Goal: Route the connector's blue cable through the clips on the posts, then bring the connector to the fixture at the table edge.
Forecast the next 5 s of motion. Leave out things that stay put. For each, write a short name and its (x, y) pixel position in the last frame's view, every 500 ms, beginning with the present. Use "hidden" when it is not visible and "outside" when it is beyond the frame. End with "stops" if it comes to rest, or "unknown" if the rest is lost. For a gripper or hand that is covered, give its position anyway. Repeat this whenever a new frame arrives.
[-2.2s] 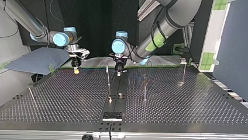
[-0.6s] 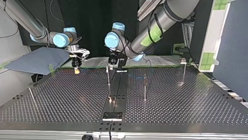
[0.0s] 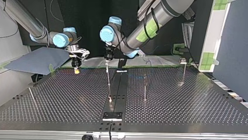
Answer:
robot's left gripper: (108, 62) (107, 61) (107, 60) (107, 60) (107, 61) (108, 59) (111, 59) (111, 58) (116, 57) (125, 55) (131, 49)

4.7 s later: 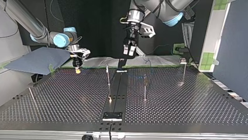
small cable connector: (79, 70) (79, 70) (77, 70) (69, 74) (60, 78) (48, 81) (40, 79) (35, 78) (30, 77) (28, 77) (30, 79)
thin blue cable: (130, 75) (130, 75) (130, 75) (127, 75) (123, 73) (117, 70) (113, 69) (110, 68) (108, 68) stops
robot's left gripper: (128, 54) (134, 45) (139, 38) (144, 29) (144, 28) (143, 31) (143, 31) stops
robot's right gripper: (79, 70) (79, 70) (77, 70) (69, 74) (61, 79) (47, 82) (39, 79) (32, 76) (29, 76) (27, 77) (31, 79)

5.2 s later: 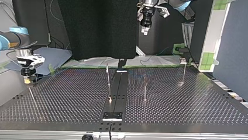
small cable connector: (30, 80) (30, 80) (31, 81) (31, 81) (31, 82) (31, 82) (32, 82) (32, 82) (32, 81) (33, 80) (34, 82)
robot's right gripper: (30, 80) (29, 81) (30, 81) (31, 81) (31, 82) (31, 83) (31, 83) (33, 82) (33, 82) (33, 79) (35, 82)

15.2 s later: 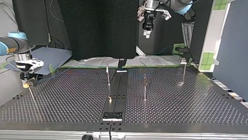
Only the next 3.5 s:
small cable connector: (33, 83) (33, 83) (96, 41) (97, 38) stops
thin blue cable: (108, 67) (108, 67) (129, 71) (125, 78) stops
robot's right gripper: (29, 83) (26, 83) (25, 83) (26, 83) (23, 82) stops

